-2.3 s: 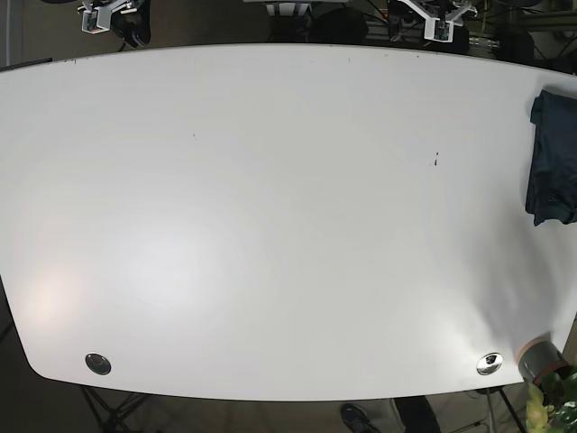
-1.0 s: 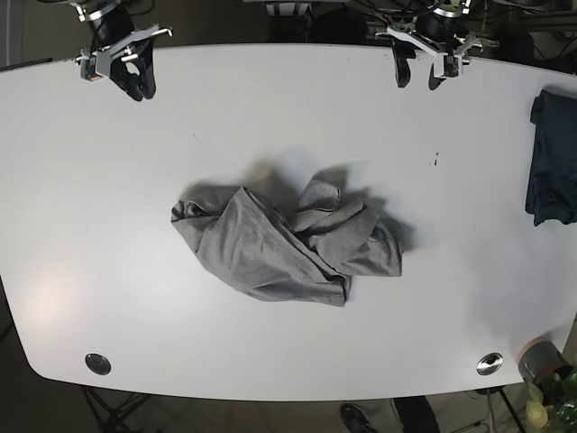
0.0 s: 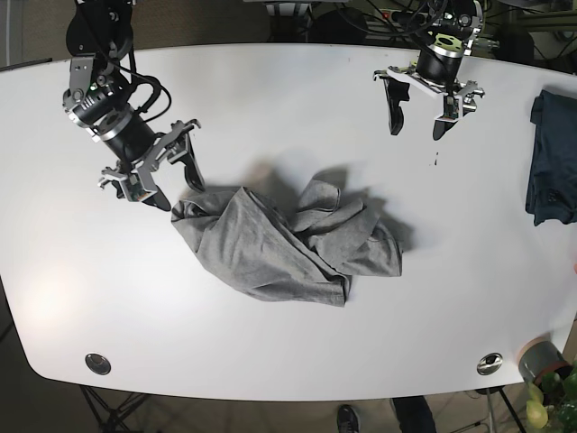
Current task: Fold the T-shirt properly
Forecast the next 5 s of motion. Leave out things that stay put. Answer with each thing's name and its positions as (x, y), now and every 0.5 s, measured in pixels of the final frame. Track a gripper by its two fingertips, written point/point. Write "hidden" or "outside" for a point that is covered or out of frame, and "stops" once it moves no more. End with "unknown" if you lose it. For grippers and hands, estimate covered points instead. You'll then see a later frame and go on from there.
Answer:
grey T-shirt: (288, 242) (288, 242) (288, 242) (288, 242) (288, 243) (287, 244) (287, 245) (286, 247) (282, 244) (282, 229) (287, 226)
folded dark blue garment: (555, 158) (555, 158) (563, 210) (565, 226) hidden hidden hidden hidden hidden hidden hidden
robot's left gripper: (437, 128)/(400, 124) (458, 125)/(421, 123) (461, 125)/(425, 123) (461, 125)/(424, 123) (461, 123)/(425, 120) (462, 124)/(425, 121) (463, 124)/(426, 121) (463, 124)/(426, 121) (465, 125)/(428, 122) (465, 132)/(429, 128) (462, 136)/(427, 132)
robot's right gripper: (198, 190)/(167, 206) (276, 192)/(251, 218) (320, 172)/(302, 200) (340, 175)/(327, 204) (315, 196)/(297, 221) (326, 187)/(306, 211) (335, 192)/(315, 215) (323, 203)/(311, 216) (301, 211)/(298, 213) (303, 175)/(300, 177) (307, 189)/(305, 192)

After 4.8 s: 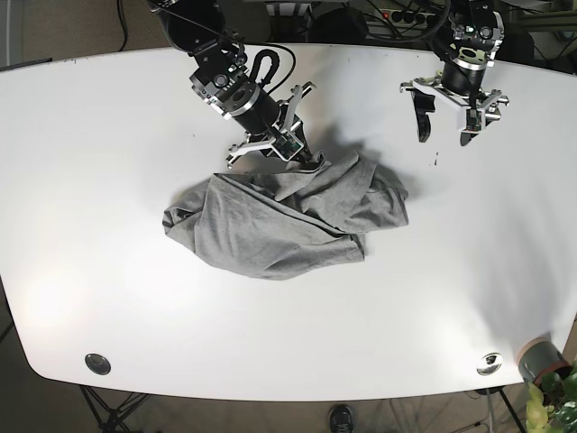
grey T-shirt: (284, 216) (290, 242) (282, 299) (264, 341) (243, 334) (230, 313) (225, 314) (220, 318) (219, 314) stops
robot's left gripper: (463, 133)/(427, 130) (462, 135)/(426, 132) (446, 140)/(410, 135) (441, 165)/(404, 160) (445, 192)/(407, 187) (379, 212)/(341, 198) (341, 217)/(307, 196) (343, 256)/(310, 236) (345, 287)/(312, 271) (292, 221)/(264, 197) (270, 190)/(246, 165)
robot's right gripper: (303, 161)/(300, 163) (284, 275)/(281, 277) (253, 405)/(249, 408) outside outside outside outside outside outside outside outside

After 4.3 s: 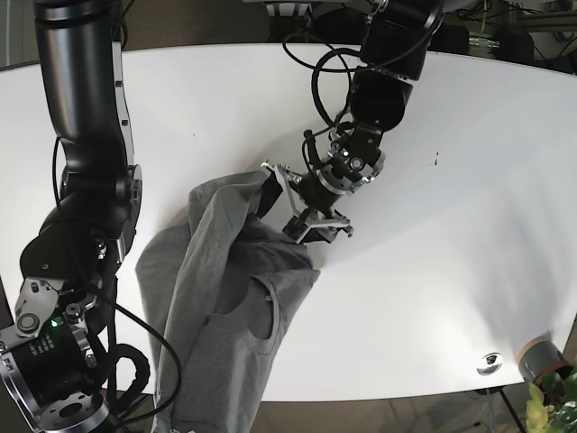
grey T-shirt: (218, 312) (216, 313) (213, 315) (220, 319) (268, 338) (316, 356) (323, 364) (302, 310) (302, 258) (303, 230) (306, 213)
robot's left gripper: (297, 242)/(267, 218) (278, 203)/(252, 177) (252, 199)/(229, 174) (257, 202)/(255, 201) (353, 275)/(351, 274) (485, 387)/(482, 386) (518, 382)/(515, 382) (484, 255)/(482, 254) (476, 177)/(474, 176) (490, 123)/(488, 122) (495, 95)/(493, 94)
robot's right gripper: outside outside outside outside outside outside outside (76, 324)/(73, 324) (92, 224)/(89, 223) (94, 159)/(92, 159) (103, 135)/(100, 134)

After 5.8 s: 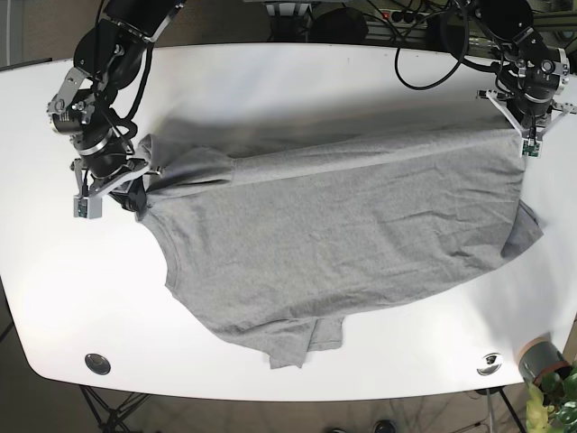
robot's left gripper: (523, 130)/(521, 130) (534, 162)/(532, 161) (523, 177)/(521, 176) (525, 206)/(501, 198) (520, 172)/(496, 161) (520, 138)/(500, 136) (513, 149)/(499, 149) (510, 148)/(496, 148) (506, 153)/(497, 153) (523, 164)/(522, 164) (540, 208)/(539, 208)
robot's right gripper: (137, 208)/(135, 208) (151, 227)/(149, 226) (167, 237)/(165, 236) (176, 248)/(143, 240) (180, 193)/(142, 198) (157, 173)/(120, 178) (162, 170)/(128, 172) (166, 177)/(134, 178) (159, 176)/(142, 176) (154, 174)/(151, 174) (155, 173)/(152, 173)

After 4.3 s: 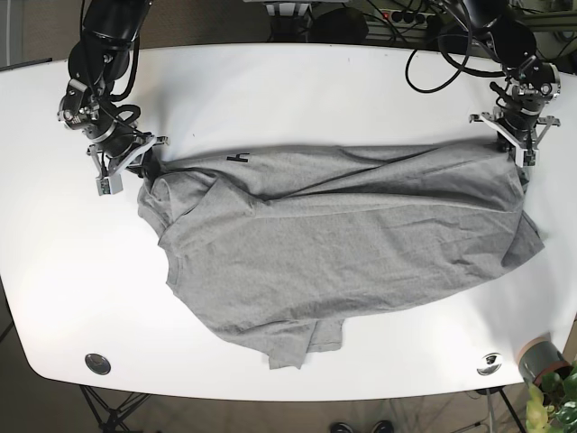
grey T-shirt: (333, 234) (332, 234) (332, 234) (332, 235) (332, 235) (332, 235) (332, 215) (333, 194) (334, 174) (334, 162) (336, 154)
robot's left gripper: (507, 154)/(506, 154) (533, 177)/(532, 177) (543, 229)/(542, 229) (550, 210)/(540, 209) (528, 174)/(507, 170) (515, 178)/(495, 176) (510, 170)/(508, 170) (532, 148)/(530, 148) (531, 111)/(529, 110) (533, 99)/(522, 98) (534, 133)/(522, 131)
robot's right gripper: (154, 174)/(151, 174) (154, 173)/(152, 173) (155, 173)/(152, 173) (156, 173)/(153, 173) (164, 172)/(144, 174) (157, 179)/(154, 179) (150, 170)/(148, 170) (137, 138)/(134, 138) (136, 106)/(133, 107) (142, 94)/(128, 95) (143, 125)/(117, 128)

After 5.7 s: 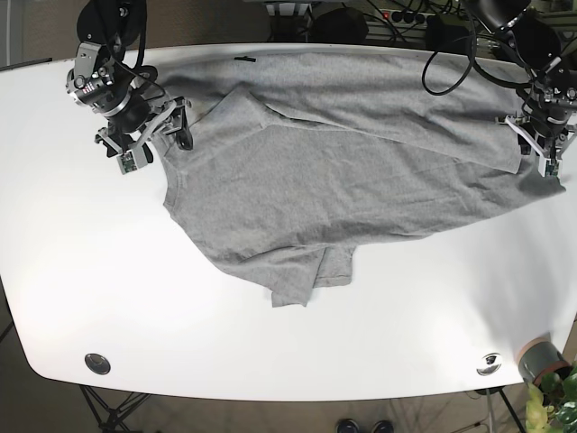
grey T-shirt: (336, 152) (336, 152) (336, 152) (339, 152) (342, 152) (345, 152) (356, 150) (361, 150) stops
robot's left gripper: (536, 156)/(525, 155) (525, 168)/(508, 166) (533, 171)/(508, 169) (522, 166)/(506, 164) (530, 169)/(529, 169) (548, 166)/(547, 166) (568, 109)/(568, 109) (569, 97)/(554, 98) (571, 112)/(553, 113) (567, 126)/(550, 127) (570, 147)/(552, 148)
robot's right gripper: (186, 149)/(151, 159) (188, 146)/(154, 156) (193, 146)/(158, 155) (193, 147)/(158, 156) (193, 147)/(159, 156) (192, 153)/(158, 161) (194, 152)/(160, 160) (193, 151)/(159, 159) (201, 144)/(167, 154) (209, 163)/(176, 172) (216, 221)/(184, 233)

